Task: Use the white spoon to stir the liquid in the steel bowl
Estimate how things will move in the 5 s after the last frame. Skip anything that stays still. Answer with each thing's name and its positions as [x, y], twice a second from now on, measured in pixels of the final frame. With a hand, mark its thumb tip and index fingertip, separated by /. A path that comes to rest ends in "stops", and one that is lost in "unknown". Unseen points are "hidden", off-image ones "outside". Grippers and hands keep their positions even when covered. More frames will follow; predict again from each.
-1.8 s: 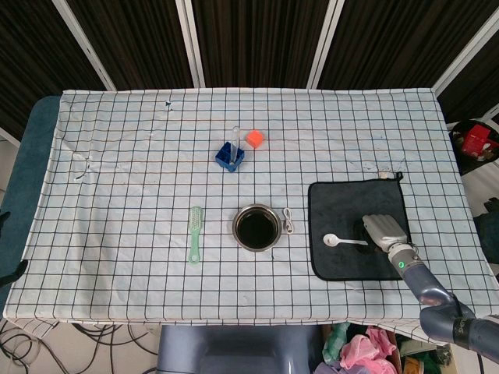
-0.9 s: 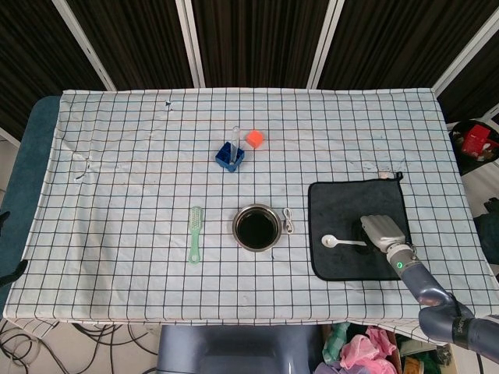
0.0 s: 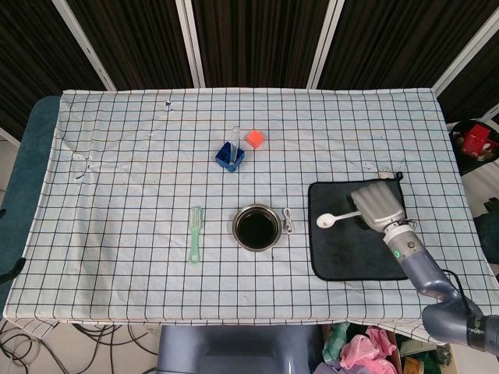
white spoon: [339, 217] [298, 204] [270, 200] [261, 210] [257, 217] [257, 218] [256, 220] [255, 217] [261, 214] [263, 226] [257, 231]
right robot hand: [356, 218]/[352, 206] [312, 202]/[308, 192] [280, 196]/[276, 188] [268, 205]/[263, 200] [263, 212]/[257, 208] [262, 213]/[257, 211] [261, 215]/[254, 214] [260, 213]/[254, 211] [265, 211]/[259, 208] [267, 221]/[260, 220] [260, 226]/[253, 225]

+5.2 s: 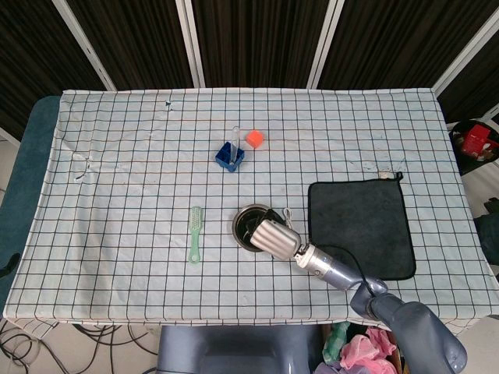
white spoon: [255, 229] [256, 216] [263, 215] [265, 233] [255, 231] [264, 221] [264, 227] [257, 242] [257, 224] [271, 225] [264, 240]
steel bowl of dark liquid: [257, 228] [257, 228] [257, 228] [256, 228] [255, 233] [256, 232] [256, 232] [254, 239] stops
right robot hand: [258, 224]/[251, 224] [260, 213]/[254, 210] [267, 212]/[261, 211] [268, 229]/[261, 228] [258, 226]/[252, 225] [267, 215]/[261, 212] [268, 222]/[261, 221] [260, 238]/[253, 237] [261, 221]/[255, 218] [273, 219]/[267, 216] [266, 235]/[259, 234]

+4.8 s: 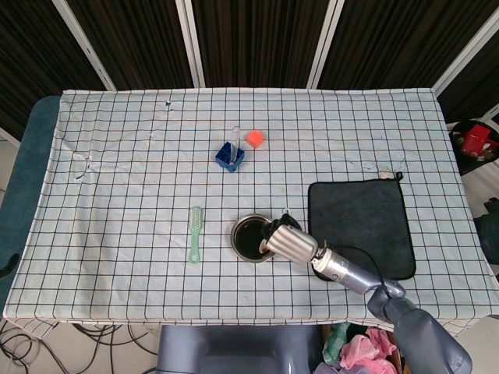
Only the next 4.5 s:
white spoon: [269, 237] [256, 244] [256, 229] [257, 222] [258, 228] [258, 230] stops
right robot hand: [271, 231]/[264, 230] [259, 240]/[251, 239] [260, 226]/[252, 224] [262, 219]/[255, 217] [263, 225]/[256, 223] [262, 228]/[255, 226] [261, 230]/[252, 222] [270, 224]/[258, 204] [334, 207]/[322, 170] [398, 241]/[395, 193]

